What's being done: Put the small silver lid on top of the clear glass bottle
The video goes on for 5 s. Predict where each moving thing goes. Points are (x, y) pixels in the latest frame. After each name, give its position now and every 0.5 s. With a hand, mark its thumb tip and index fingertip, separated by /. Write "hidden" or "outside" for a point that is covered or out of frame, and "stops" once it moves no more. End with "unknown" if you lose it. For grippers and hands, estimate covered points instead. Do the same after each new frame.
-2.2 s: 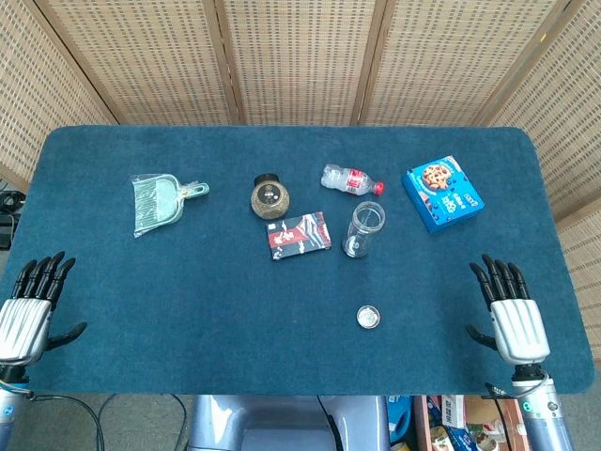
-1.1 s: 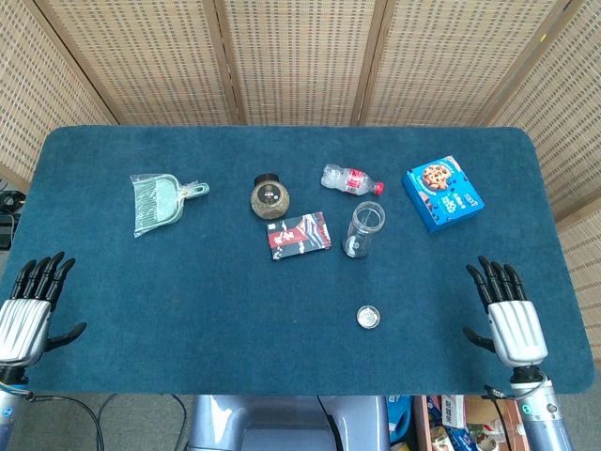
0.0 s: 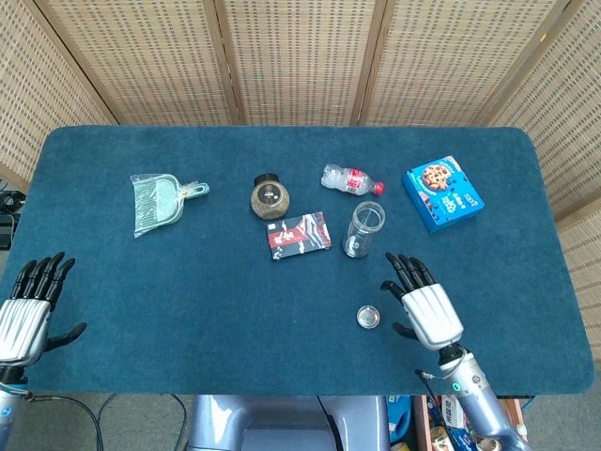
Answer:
small silver lid: (368, 317) (368, 317) (368, 317) (368, 317) (368, 317) (368, 317) (368, 317) (368, 317) (368, 316) (372, 310) (388, 288)
left robot hand: (85, 325)/(74, 260) (89, 325)/(80, 260) (91, 325)/(82, 260) (91, 325)/(83, 260) (94, 325)/(85, 261) (95, 325)/(86, 261) (95, 325)/(86, 261) (95, 325)/(86, 261) (94, 325)/(86, 261) (92, 325)/(83, 260) (91, 325)/(80, 260)
right robot hand: (393, 325)/(382, 288) (379, 318)/(372, 291) (375, 321)/(368, 298) (373, 322)/(367, 301) (372, 321)/(367, 302) (369, 319)/(367, 305) (367, 319)/(366, 308) (367, 319)/(367, 308) (370, 318)/(368, 307) (374, 313)/(372, 301) (393, 291)/(390, 278)

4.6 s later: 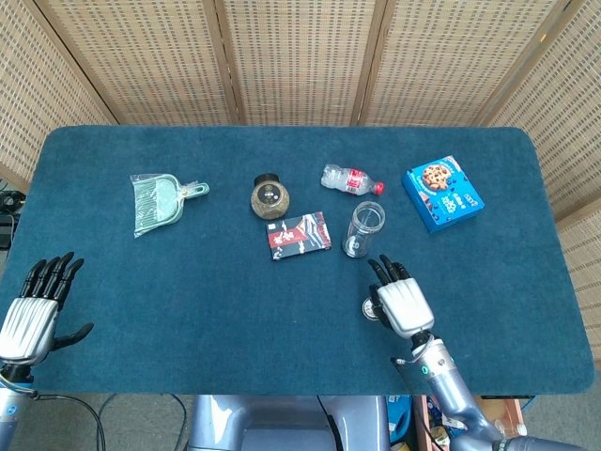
small silver lid: (374, 308) (392, 283) (384, 253) (376, 227) (368, 219) stops
left robot hand: (92, 325)/(83, 260) (90, 325)/(80, 260) (87, 323)/(76, 258) (84, 321)/(72, 255) (82, 319)/(70, 254) (82, 318)/(71, 253) stops
right robot hand: (376, 311)/(374, 299) (397, 286)/(394, 272) (389, 254)/(387, 240) (380, 228)/(378, 213) (367, 219)/(366, 205) (367, 213)/(365, 200) (368, 215)/(366, 202) (370, 215)/(368, 202) (370, 214)/(368, 202) (375, 212)/(372, 199) (378, 212)/(374, 197)

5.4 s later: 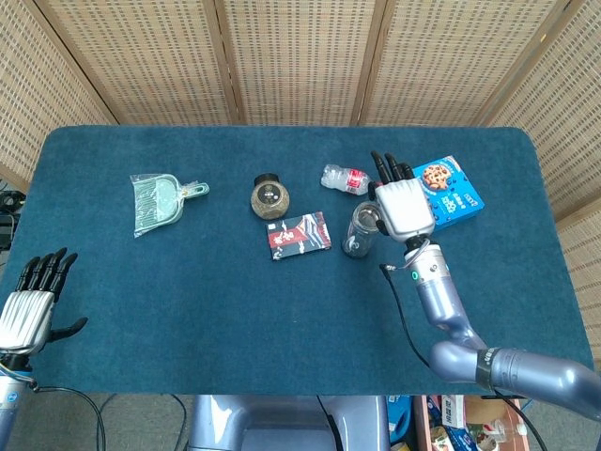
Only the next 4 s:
right robot hand: (378, 223)/(372, 196) (380, 224)/(372, 186) (381, 244)/(371, 187) (374, 251)/(361, 207) (372, 240)/(361, 204) (374, 232)/(361, 207) (373, 232)/(360, 210) stops

